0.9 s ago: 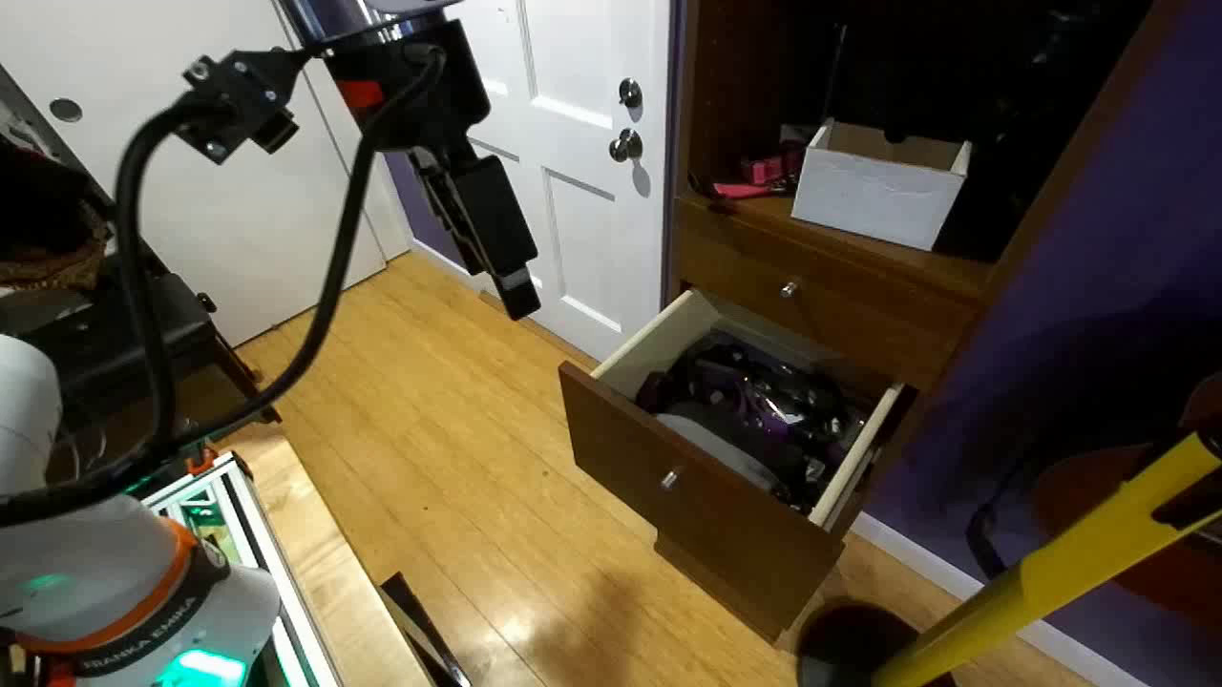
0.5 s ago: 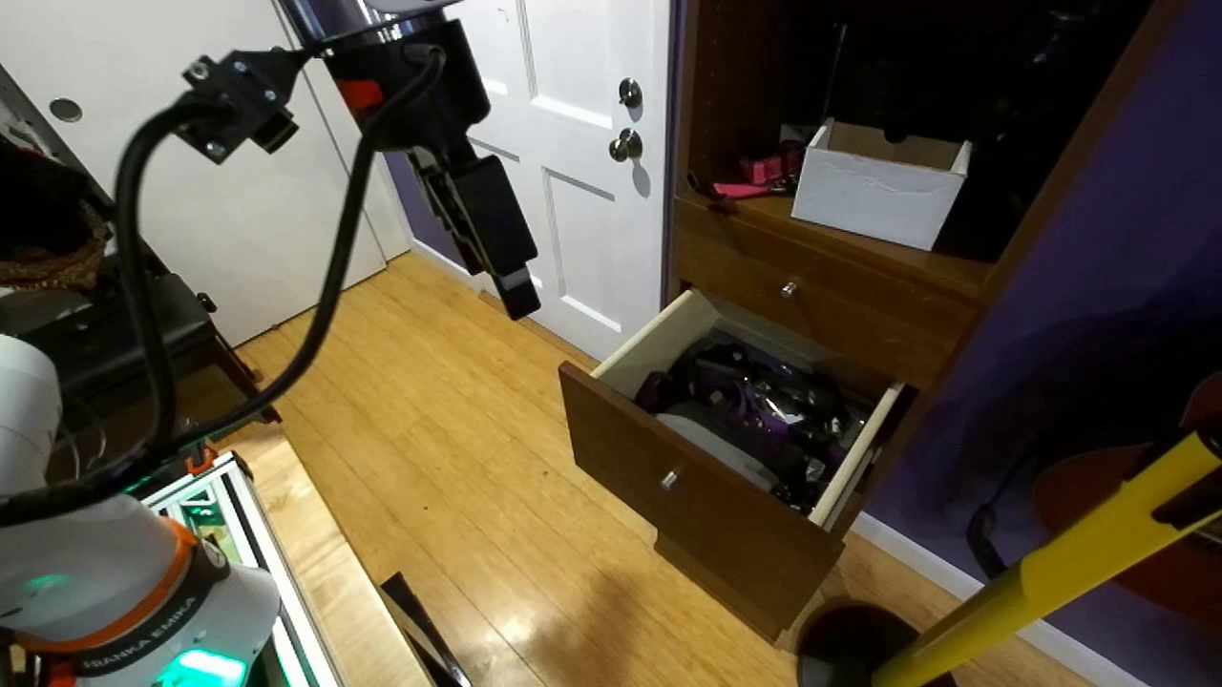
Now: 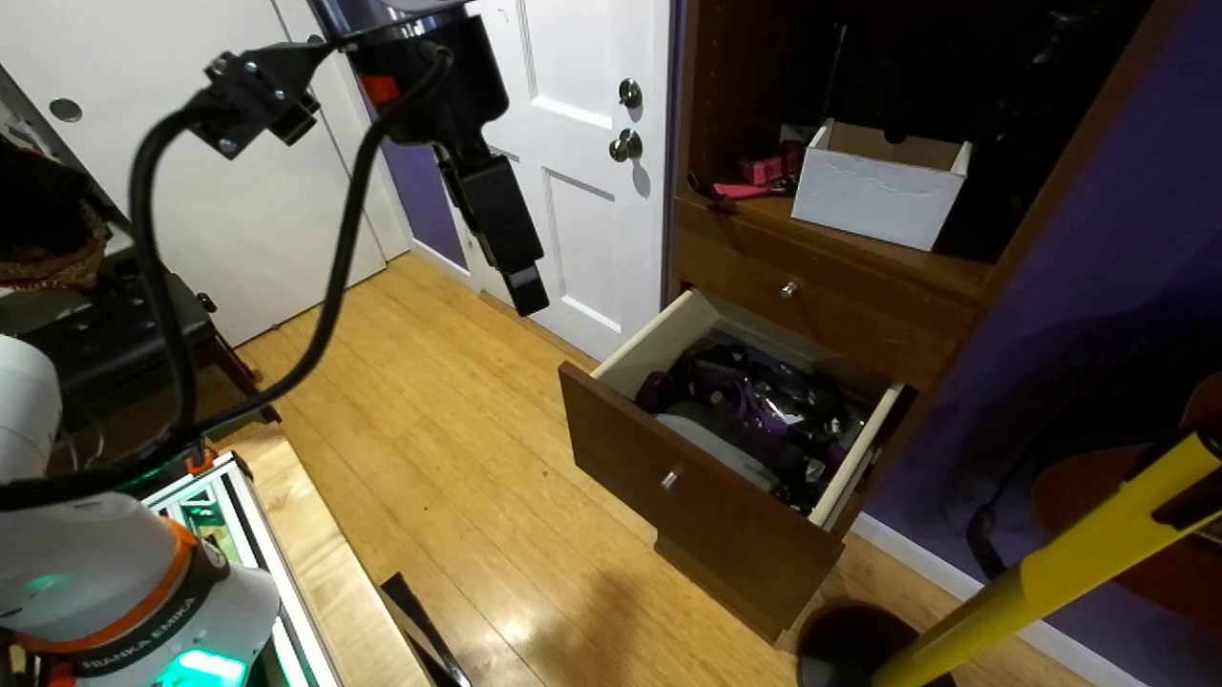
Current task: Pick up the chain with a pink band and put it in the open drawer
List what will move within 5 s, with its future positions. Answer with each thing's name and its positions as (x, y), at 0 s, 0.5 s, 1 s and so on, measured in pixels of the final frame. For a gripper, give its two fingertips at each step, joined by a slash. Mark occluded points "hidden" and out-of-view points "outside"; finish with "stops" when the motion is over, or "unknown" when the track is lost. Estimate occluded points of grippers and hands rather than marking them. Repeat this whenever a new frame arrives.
gripper: (535, 310)/(503, 267) (637, 265)/(615, 216) (730, 203)/(714, 149) (730, 193)/(717, 137) (737, 195)/(729, 139) (760, 206)/(756, 149) (768, 201)/(763, 142) (772, 202)/(766, 144) (775, 198)/(770, 158) (771, 190)/(769, 179) (741, 192)/(740, 183)

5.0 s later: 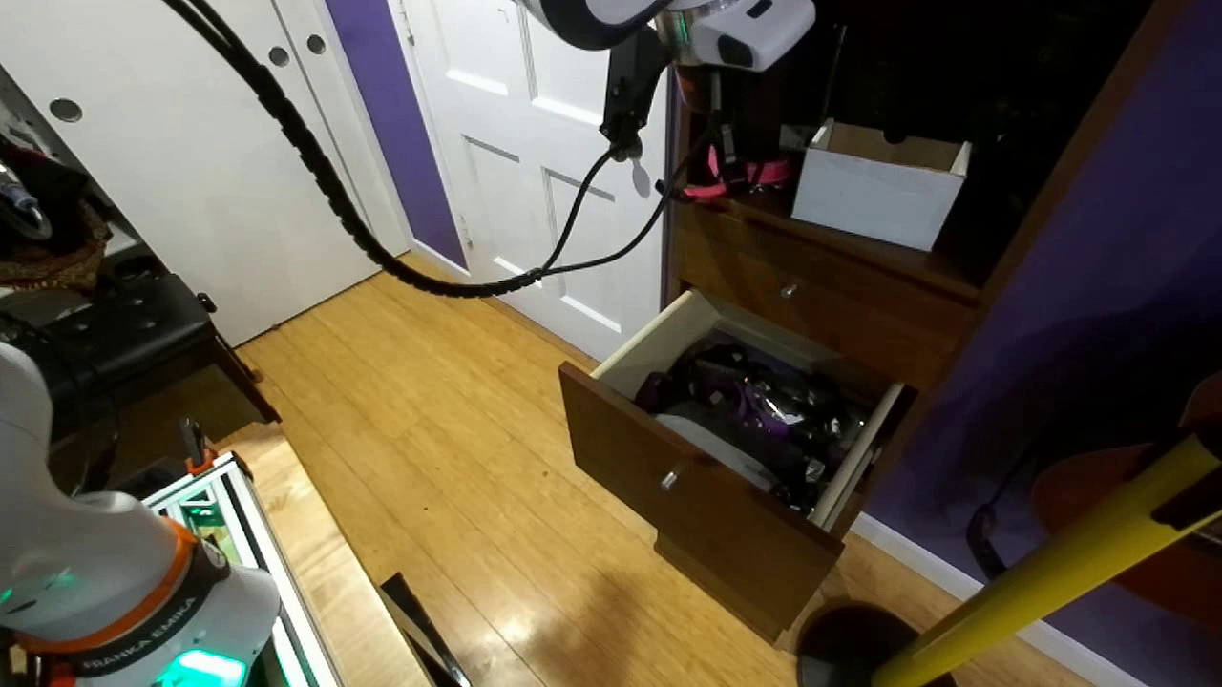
chain with pink band: (741, 179) (737, 183) (729, 210) (724, 248) (718, 286) (703, 330) (694, 363) (702, 378) (700, 387) stops
gripper: (741, 192)/(740, 183) (736, 193)/(735, 184) (740, 176)/(740, 168) (743, 151)/(745, 143) (705, 219)/(708, 211) (683, 293)/(687, 286) (659, 342)/(663, 335) (680, 359)/(682, 352) (693, 369)/(695, 359) (701, 350)/(702, 315) (678, 290)/(672, 246)

